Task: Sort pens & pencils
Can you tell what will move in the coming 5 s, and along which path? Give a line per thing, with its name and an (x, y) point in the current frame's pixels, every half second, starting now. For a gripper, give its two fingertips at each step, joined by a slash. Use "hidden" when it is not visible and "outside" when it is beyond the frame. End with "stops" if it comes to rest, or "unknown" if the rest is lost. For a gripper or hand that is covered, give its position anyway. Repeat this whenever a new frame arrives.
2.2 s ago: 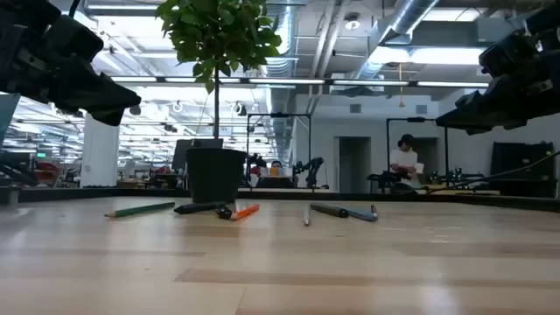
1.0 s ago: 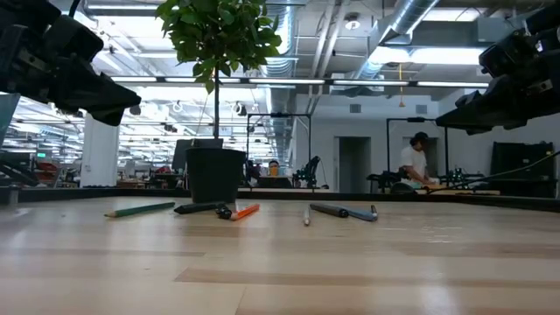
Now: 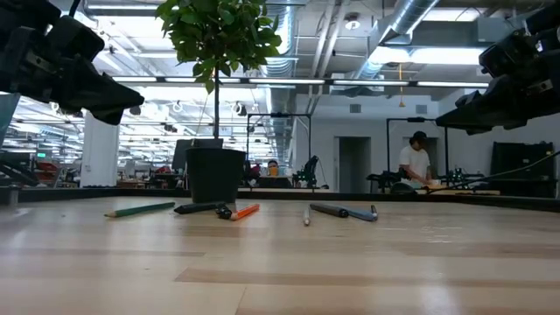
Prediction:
robot's left gripper: (141, 103)/(138, 101) (140, 103)/(137, 101) (140, 104)/(137, 100) (140, 104)/(137, 100) (141, 103)/(139, 100) (143, 97)/(141, 93) (142, 100)/(140, 97) (142, 100)/(140, 97) (157, 73)/(156, 70) (159, 48)/(159, 45) (190, 68)/(191, 66)
robot's right gripper: (443, 121)/(436, 124) (443, 122)/(436, 122) (444, 122)/(436, 122) (443, 121)/(436, 123) (443, 121)/(436, 123) (443, 121)/(436, 123) (443, 121)/(436, 123) (443, 121)/(436, 123) (424, 68)/(420, 74) (394, 52)/(394, 57) (350, 85)/(351, 89)

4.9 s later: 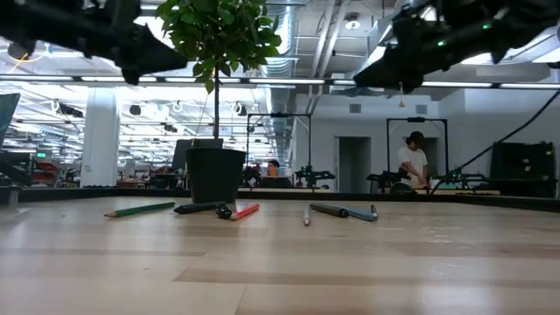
robot's left gripper: (186, 65)/(187, 64) (189, 99)/(189, 98) (173, 126)/(172, 126) (159, 133)/(159, 131) (131, 154)/(130, 153) (135, 151)/(134, 150) (144, 146)/(144, 144) stops
robot's right gripper: (353, 81)/(354, 85) (360, 121)/(358, 124) (366, 155)/(362, 157) (369, 165)/(364, 166) (371, 171)/(366, 169) (372, 171)/(366, 169) (386, 202)/(377, 198) (373, 195)/(363, 191) (377, 198)/(365, 193) (377, 193)/(364, 187) (377, 192)/(363, 187)

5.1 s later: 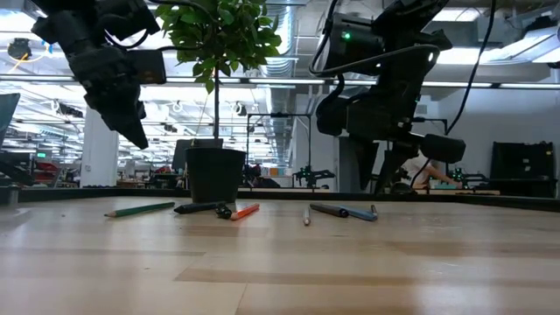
robot's right gripper: (377, 192)/(363, 187) (376, 193)/(363, 187) (377, 193)/(364, 188) (379, 193)/(365, 188) (388, 206)/(374, 200) (378, 202)/(365, 196) (388, 206)/(374, 201) (382, 206)/(368, 201) (380, 218)/(366, 213) (372, 211)/(358, 208) (379, 213)/(364, 210)

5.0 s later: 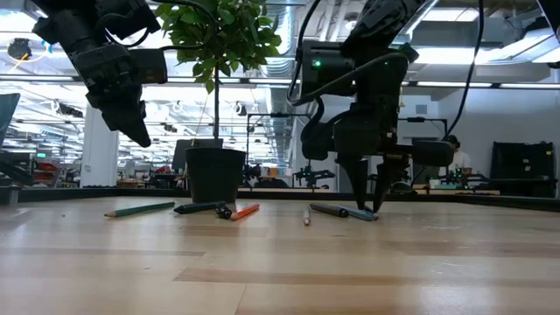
dark pencil: (370, 211) (369, 211) (366, 211) (364, 211) (362, 211) (361, 212) (339, 174) (314, 118) (311, 69) (335, 43) (367, 25)
blue pen: (355, 213) (355, 213) (351, 213) (347, 212) (343, 211) stops
dark grey pen: (329, 210) (328, 210) (326, 210) (320, 210) (314, 210) (309, 210) stops
robot's right gripper: (379, 213)/(364, 210) (379, 213)/(364, 210) (378, 215)/(369, 213) (377, 215)/(370, 214) (376, 213)/(370, 212) (375, 210)/(368, 209) (350, 179)/(344, 178) (328, 123)/(323, 123) (330, 72)/(325, 72) (350, 57)/(343, 58) (375, 21)/(368, 24)

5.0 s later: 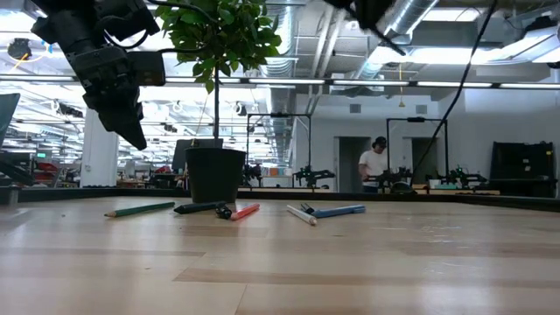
robot's left gripper: (143, 147)/(142, 145) (145, 147)/(144, 145) (147, 147)/(147, 145) (150, 147)/(150, 146) (152, 145)/(152, 144) (155, 144)/(155, 143) (161, 141)/(161, 140) (170, 135)/(170, 134) (169, 135)/(170, 134) (172, 133)/(173, 131) (173, 132)/(174, 131)
robot's right gripper: (375, 21)/(368, 24) outside outside outside outside outside outside outside outside outside outside

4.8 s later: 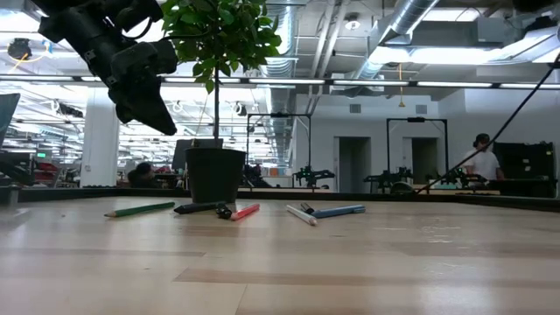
robot's left gripper: (172, 133)/(173, 131) (178, 129)/(178, 127) (179, 129)/(180, 127) (179, 129)/(179, 127) (179, 129)/(179, 127) (179, 129)/(179, 127) (179, 129)/(179, 127) (179, 129)/(179, 127) (179, 129)/(179, 127) (179, 129)/(179, 127) (186, 123)/(186, 121)
robot's right gripper: outside outside outside outside outside outside outside outside outside outside (467, 88)/(460, 90)

